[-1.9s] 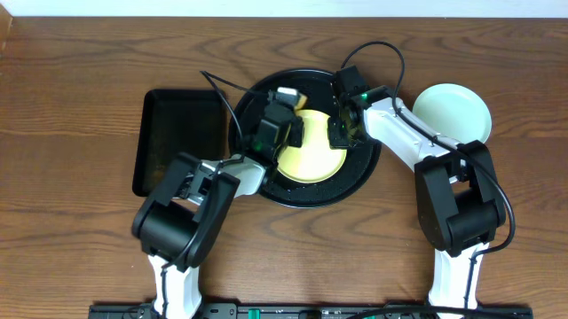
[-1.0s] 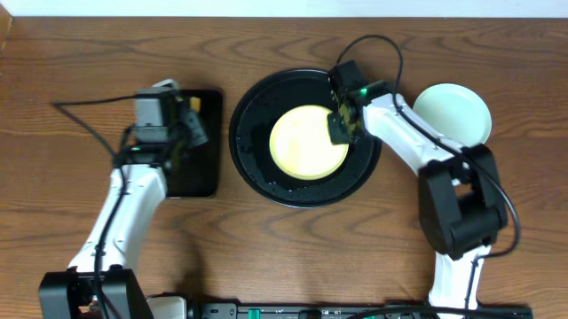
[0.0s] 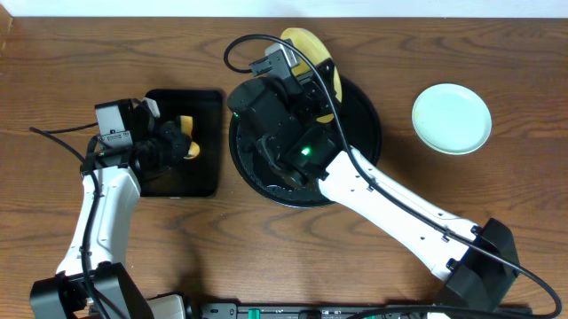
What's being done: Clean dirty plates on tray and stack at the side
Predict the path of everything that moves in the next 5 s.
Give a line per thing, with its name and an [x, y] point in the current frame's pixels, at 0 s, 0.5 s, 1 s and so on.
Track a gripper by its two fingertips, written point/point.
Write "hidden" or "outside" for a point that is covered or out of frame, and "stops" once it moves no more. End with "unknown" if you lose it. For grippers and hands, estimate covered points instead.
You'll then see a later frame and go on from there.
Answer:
yellow plate: [311, 75] [362, 80] [413, 85] [429, 98] [445, 112] [452, 117] stops
green and yellow sponge: [187, 137] [181, 143] [175, 149] [176, 150] [176, 151] [176, 153] [176, 155] stops
robot's left gripper: [187, 138]/[188, 137] [171, 142]/[173, 141] [172, 147]/[174, 146] [172, 143]/[174, 143] [169, 144]/[176, 140] [160, 148]/[186, 137] stops
robot's right gripper: [332, 61]/[332, 61] [354, 74]/[354, 74] [458, 83]/[458, 83] [511, 113]/[511, 113] [486, 107]/[506, 121] [423, 104]/[459, 121] [389, 108]/[426, 120] [388, 108]/[426, 119] [388, 108]/[426, 120] [413, 78]/[458, 88] [469, 110]/[535, 106]

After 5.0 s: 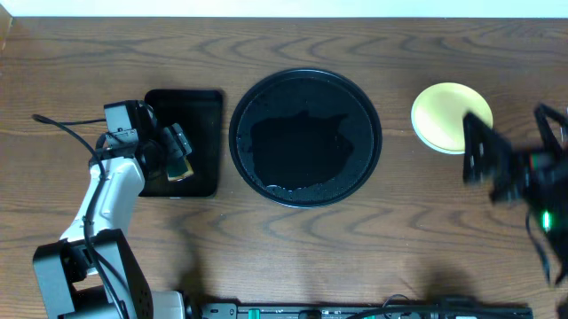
robot's left gripper: [158, 150]/[188, 136] [158, 150]/[188, 136] [158, 150]/[188, 136] [158, 150]/[188, 136] [158, 150]/[188, 136] [158, 150]/[188, 136] [149, 140]/[184, 130] [150, 182]/[188, 178] [147, 175]/[188, 177] [157, 183]/[197, 184] [160, 181]/[202, 186]
robot's right gripper: [469, 110]/[535, 106] [444, 171]/[512, 158] [419, 176]/[474, 168] [413, 185]/[464, 178] stops

